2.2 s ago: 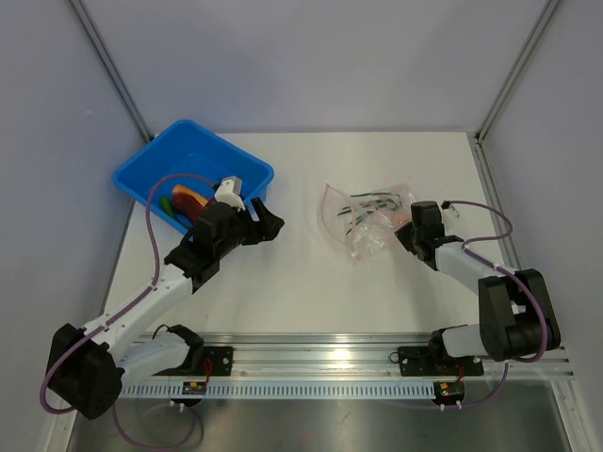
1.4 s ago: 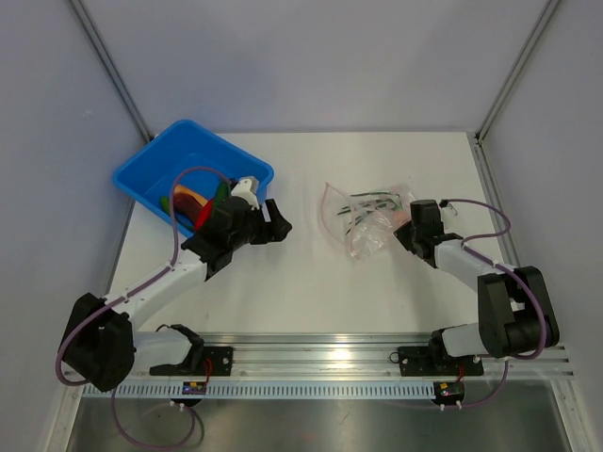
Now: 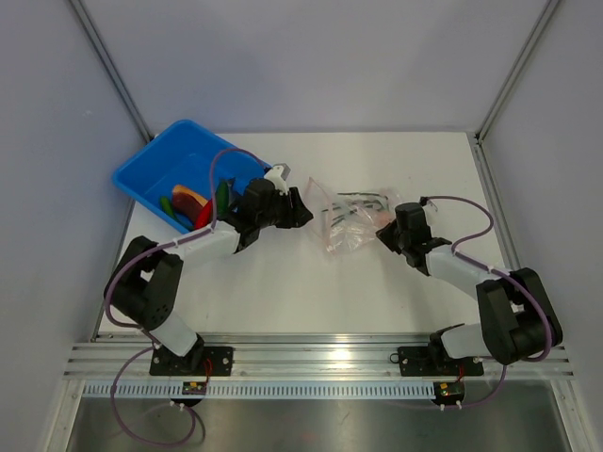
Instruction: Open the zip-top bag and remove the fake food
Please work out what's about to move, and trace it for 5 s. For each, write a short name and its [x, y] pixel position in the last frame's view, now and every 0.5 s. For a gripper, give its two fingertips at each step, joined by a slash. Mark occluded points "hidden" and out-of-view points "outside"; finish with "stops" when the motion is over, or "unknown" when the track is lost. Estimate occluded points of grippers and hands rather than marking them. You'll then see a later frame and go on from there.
clear zip-top bag: [351, 217] [341, 222] [338, 220] [340, 220] [343, 222] [345, 224] [344, 224] stops
pinkish fake egg: [383, 218] [367, 221] [362, 218] [364, 218] [365, 218] [369, 220] [368, 220] [363, 218] [360, 219] [357, 220] [355, 222]
fake green onion: [356, 206] [339, 209] [338, 207] [338, 207] [338, 207] [338, 207] [338, 207] [336, 207] [334, 208] stops
robot's left gripper: [300, 215]/[312, 215] [302, 219]/[313, 219] [302, 220]/[313, 220] [303, 220]/[314, 220] [304, 221]/[314, 221] [306, 222]/[316, 221] [308, 228]/[318, 226] [311, 229]/[321, 228] stops
robot's right gripper: [378, 233]/[378, 233] [360, 234]/[361, 235] [357, 220]/[374, 228] [361, 219]/[382, 228] [374, 211]/[396, 222] [387, 211]/[405, 225] [380, 213]/[396, 227] [374, 217]/[389, 229] [372, 217]/[387, 229] [370, 219]/[383, 231] [368, 220]/[381, 232]

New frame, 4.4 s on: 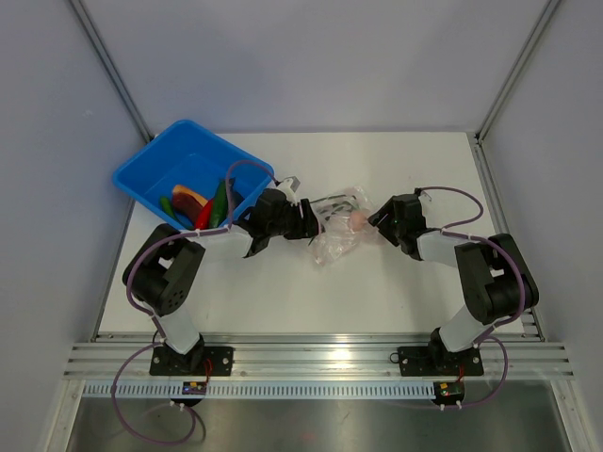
fake green onion: [333, 210] [331, 211] [330, 211] [329, 212] [329, 215] [327, 215] [327, 216] [327, 216] [327, 216] [327, 216] [320, 216]
robot's left gripper: [311, 230]/[324, 229] [311, 230]/[325, 229] [312, 231]/[327, 231] [313, 235]/[328, 233] [310, 235]/[326, 233] [294, 234]/[310, 231] [290, 228]/[307, 225] [300, 225]/[318, 223] [306, 223]/[319, 222] [309, 224]/[318, 223] [311, 225]/[316, 224]
robot's right gripper: [370, 218]/[383, 230] [368, 220]/[381, 232] [369, 220]/[381, 231] [365, 222]/[377, 232] [366, 221]/[382, 234] [371, 216]/[389, 230] [372, 216]/[393, 231] [370, 217]/[390, 235] [377, 217]/[397, 233] [375, 215]/[395, 226] [377, 223]/[382, 225]

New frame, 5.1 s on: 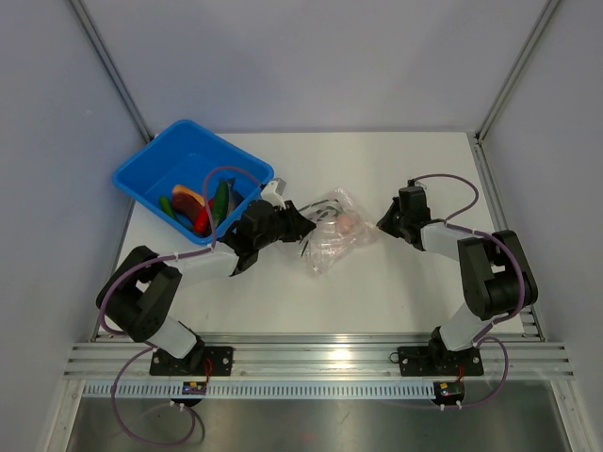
pinkish fake egg: [346, 222] [339, 222] [333, 222] [332, 222] [332, 221] [336, 223] [342, 224] [348, 224] stops
fake green onion: [318, 217] [320, 215] [321, 213] [321, 212] [322, 212] [326, 213] [332, 214] [337, 214] stops
robot's left gripper: [312, 225]/[315, 224] [306, 220]/[306, 220] [294, 209]/[294, 209] [295, 207]/[295, 207] [295, 209]/[295, 209] [289, 204]/[289, 204] [283, 207]/[290, 204] [269, 215]/[273, 213] [279, 229]/[281, 228] [289, 221]/[291, 220] [306, 232]/[311, 230]
robot's right gripper: [379, 224]/[380, 225] [381, 224]/[381, 224] [384, 226]/[392, 231] [372, 220]/[389, 229] [373, 224]/[373, 224] [378, 226]/[378, 226] [385, 226]/[385, 226] [390, 224]/[390, 224] stops

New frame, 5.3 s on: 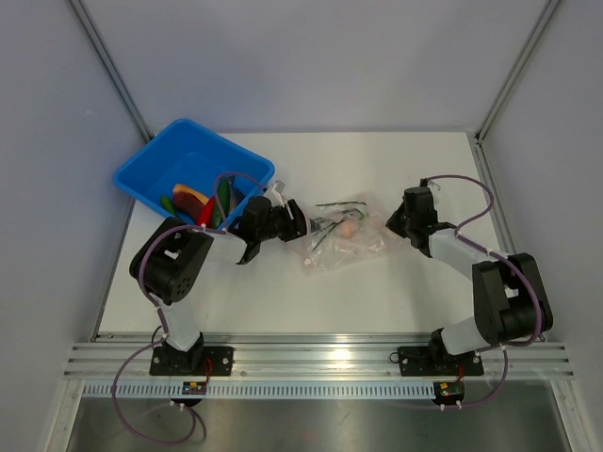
pinkish fake egg: [349, 229] [362, 226] [360, 233] [360, 232] [355, 230] [342, 228] [334, 232] [334, 232] [330, 236] [325, 243] [323, 248]
fake green onion: [338, 219] [352, 215] [351, 223] [351, 223] [344, 221] [336, 218] [332, 218] [332, 218] [328, 218] stops
robot's left gripper: [311, 230]/[320, 226] [313, 232]/[322, 228] [312, 237]/[321, 233] [312, 237]/[322, 233] [314, 238]/[323, 234] [314, 238]/[324, 234] [314, 238]/[324, 234] [314, 238]/[324, 234] [314, 238]/[324, 234] [316, 239]/[328, 235] [320, 239]/[330, 236]
robot's right gripper: [390, 221]/[390, 221] [397, 206]/[397, 206] [390, 211]/[411, 222] [375, 216]/[392, 224] [359, 220]/[374, 228] [353, 225]/[360, 228] [349, 224]/[361, 228] [344, 220]/[357, 224] [331, 227]/[343, 230] [328, 232]/[339, 234] [330, 232]/[334, 233]

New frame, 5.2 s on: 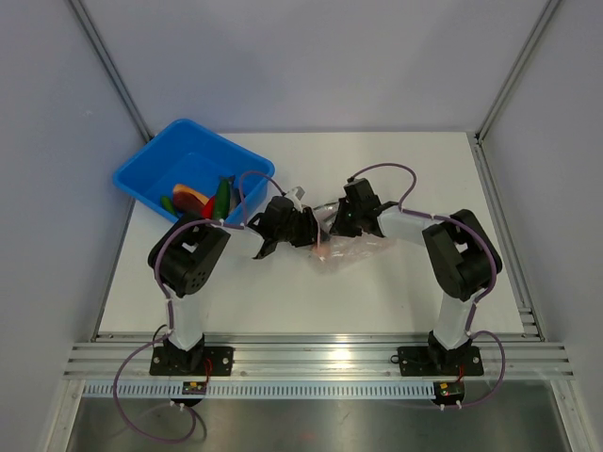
pinkish fake egg: [321, 250] [324, 252] [324, 253] [324, 253] [323, 252] [317, 249] [300, 238] [282, 227] [286, 229] [291, 232] [296, 234]
fake green onion: [325, 218] [332, 217] [334, 216] [334, 215] [333, 215] [333, 215] [321, 222] [305, 230] [304, 226] [304, 221] [303, 216]
robot's left gripper: [320, 239]/[328, 238] [319, 239]/[334, 236] [317, 244]/[333, 242] [314, 248]/[332, 248] [316, 250]/[332, 252] [312, 250]/[325, 252] [297, 232]/[310, 234] [273, 224]/[287, 224] [273, 219]/[286, 218] [290, 230]/[301, 230] [291, 229]/[301, 228]
robot's right gripper: [332, 232]/[333, 232] [345, 230]/[346, 230] [347, 227]/[347, 227] [352, 222]/[352, 222] [352, 222]/[352, 222] [355, 221]/[355, 221] [356, 221]/[356, 221] [356, 221]/[356, 221] [356, 221]/[356, 221] [355, 220]/[356, 221] [331, 221]/[351, 225]

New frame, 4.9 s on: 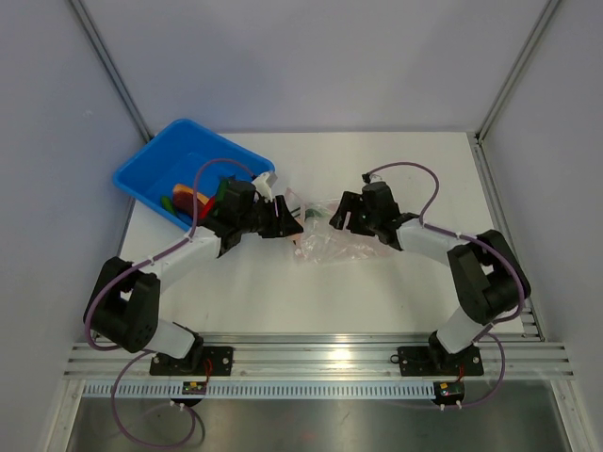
pinkish fake egg: [296, 234] [296, 234] [296, 234] [295, 234] [298, 234] [301, 231] [304, 231] [305, 230] [305, 229] [306, 226] [303, 223]
robot's left gripper: [291, 229]/[301, 228] [292, 229]/[302, 228] [291, 231]/[301, 229] [294, 230]/[302, 226] [299, 233]/[306, 228] [302, 228]/[308, 221] [305, 230]/[310, 222] [306, 232]/[311, 225] [306, 234]/[312, 225] [301, 238]/[310, 224] [278, 218]/[288, 209]
robot's right gripper: [332, 222]/[352, 226] [318, 219]/[335, 221] [309, 227]/[321, 234] [309, 231]/[322, 226] [302, 235]/[321, 222] [297, 243]/[317, 229] [295, 239]/[317, 224] [296, 234]/[315, 222] [297, 234]/[311, 225] [297, 233]/[311, 224] [295, 226]/[309, 218]

